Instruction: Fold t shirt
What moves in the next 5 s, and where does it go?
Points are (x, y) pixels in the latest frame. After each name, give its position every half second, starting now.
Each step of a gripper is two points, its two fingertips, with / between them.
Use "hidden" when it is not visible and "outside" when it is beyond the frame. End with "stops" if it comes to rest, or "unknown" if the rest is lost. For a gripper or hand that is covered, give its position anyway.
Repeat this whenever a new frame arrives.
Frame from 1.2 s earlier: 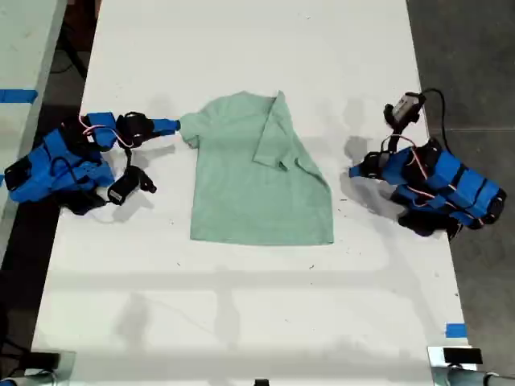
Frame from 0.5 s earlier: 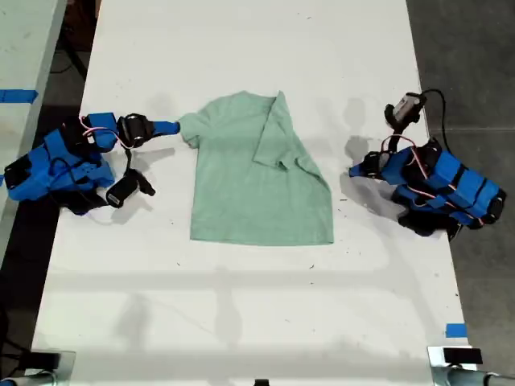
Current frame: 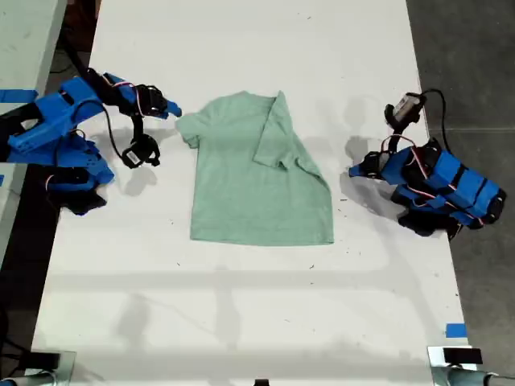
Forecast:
robot's left gripper: (175, 103)/(180, 102) (184, 105)/(199, 104) (186, 114)/(187, 114) (239, 118)/(239, 118) (230, 103)/(233, 103) (178, 133)/(178, 133) (175, 131)/(180, 128) (175, 134)/(175, 133) (175, 134)/(176, 133) (176, 135)/(178, 135) (177, 135)/(181, 134)

